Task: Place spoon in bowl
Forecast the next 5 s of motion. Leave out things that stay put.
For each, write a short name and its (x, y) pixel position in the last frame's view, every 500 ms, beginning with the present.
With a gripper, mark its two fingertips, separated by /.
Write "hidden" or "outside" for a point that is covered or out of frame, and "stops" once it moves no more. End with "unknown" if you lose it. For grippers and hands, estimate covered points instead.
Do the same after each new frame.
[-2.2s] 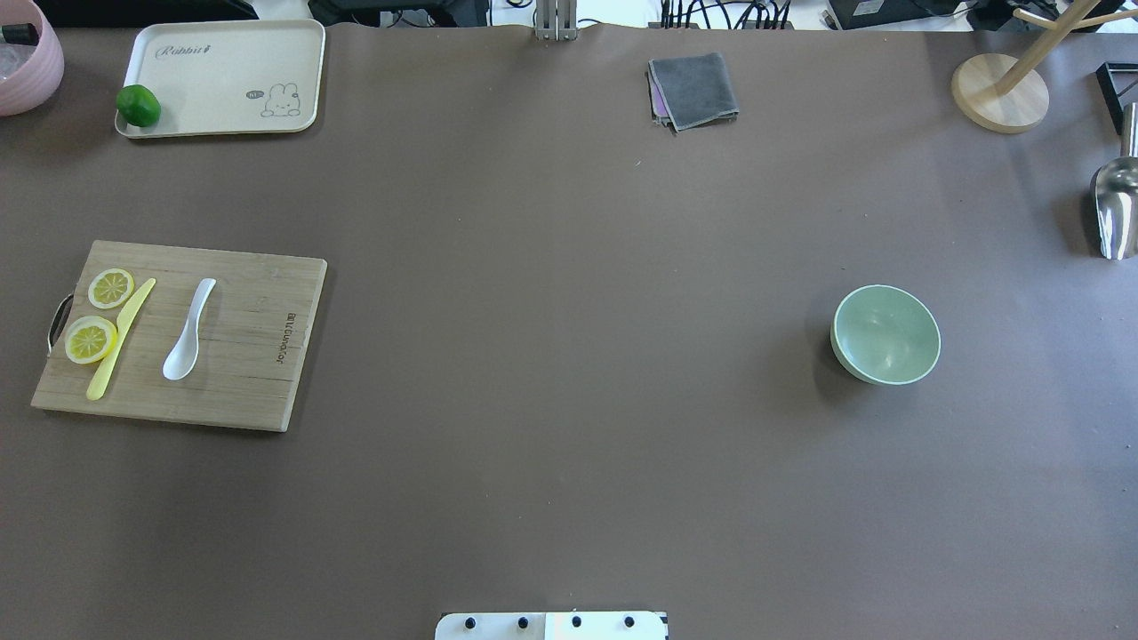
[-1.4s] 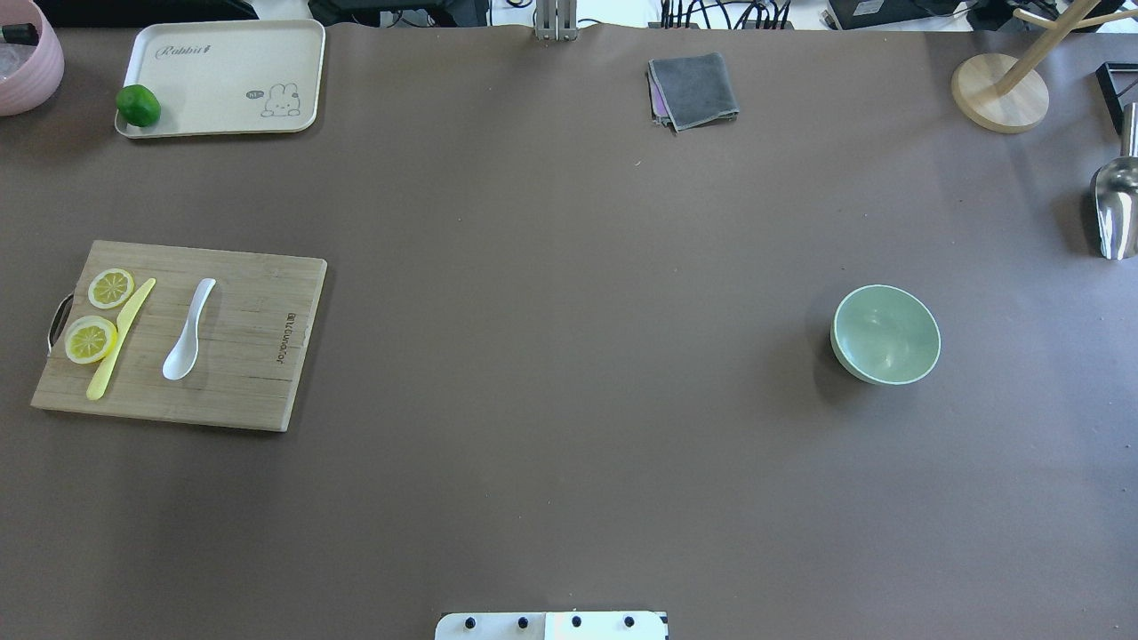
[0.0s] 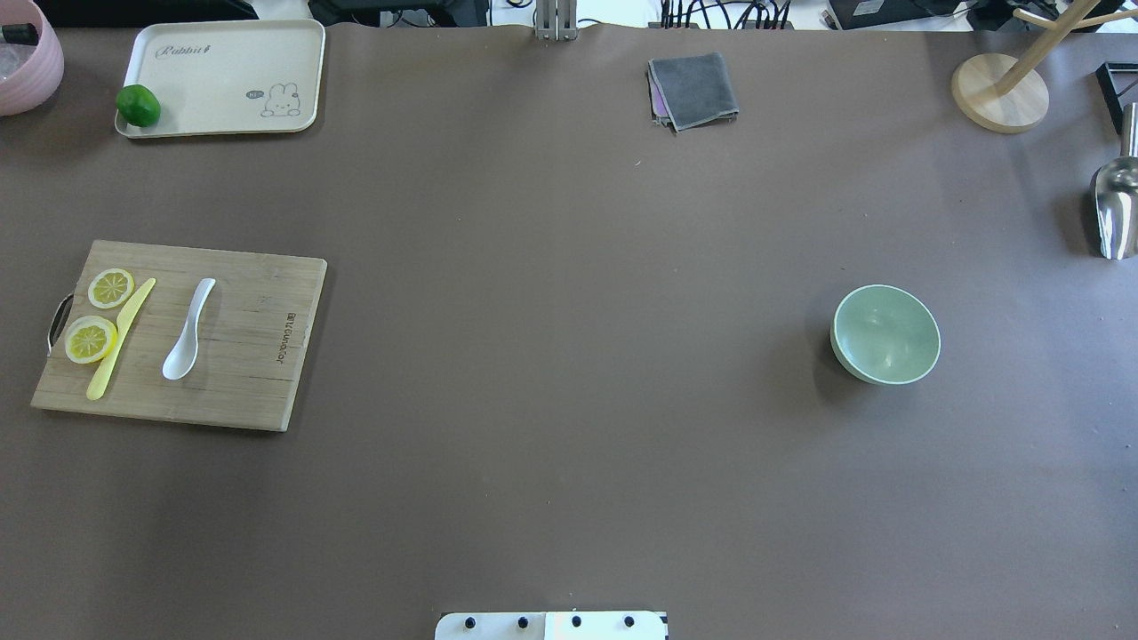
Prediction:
pale green bowl: (885, 334) (885, 334) (885, 334) (885, 334) (885, 334) (874, 331) (862, 328) (828, 319) (681, 321) (613, 346) (570, 367)
robot's left gripper: outside outside outside/(22, 258) (86, 262)/(151, 260) (130, 275)/(195, 274) (132, 281)/(197, 280) (143, 293)/(205, 292) (165, 305)/(207, 305) (178, 310)/(209, 310) (184, 313)/(211, 314) (189, 315)/(205, 315)
robot's right gripper: outside outside (1108, 248)/outside (975, 270)/(1033, 270) (914, 304)/(971, 300) (903, 322)/(943, 318) (913, 324)/(917, 324) (863, 305)/(866, 305) (727, 322)/(730, 323) (647, 363)/(650, 363) (617, 377)/(620, 377)

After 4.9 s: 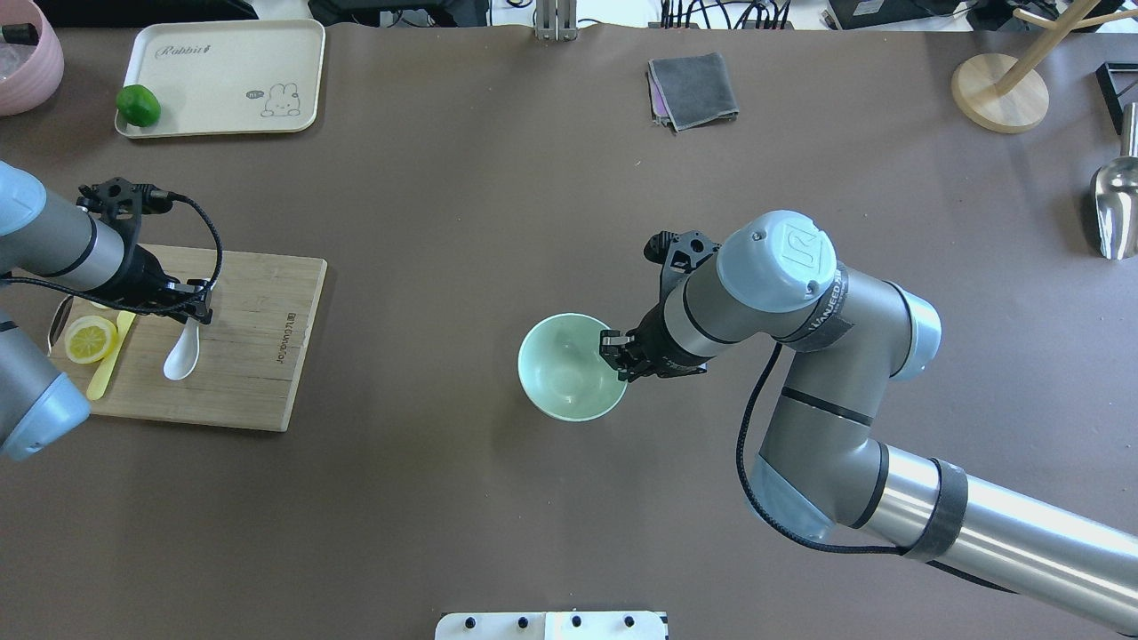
pale green bowl: (573, 366) (558, 373) (539, 381) stops
white ceramic spoon: (188, 332) (192, 332) (348, 312) (495, 338) (526, 365) stops
robot's left gripper: (189, 315)/(205, 315) (214, 303)/(225, 303) (348, 288)/(359, 286) (481, 314)/(492, 312) (496, 331)/(525, 324) (374, 302)/(439, 289) (137, 258)/(199, 266) outside outside outside outside
robot's right gripper: (618, 375)/(621, 376) (600, 383)/(603, 384) (589, 367)/(610, 371) (663, 305)/(722, 315) (729, 279)/(792, 289) (794, 262)/(857, 270) (979, 245)/(1043, 242) outside outside stops

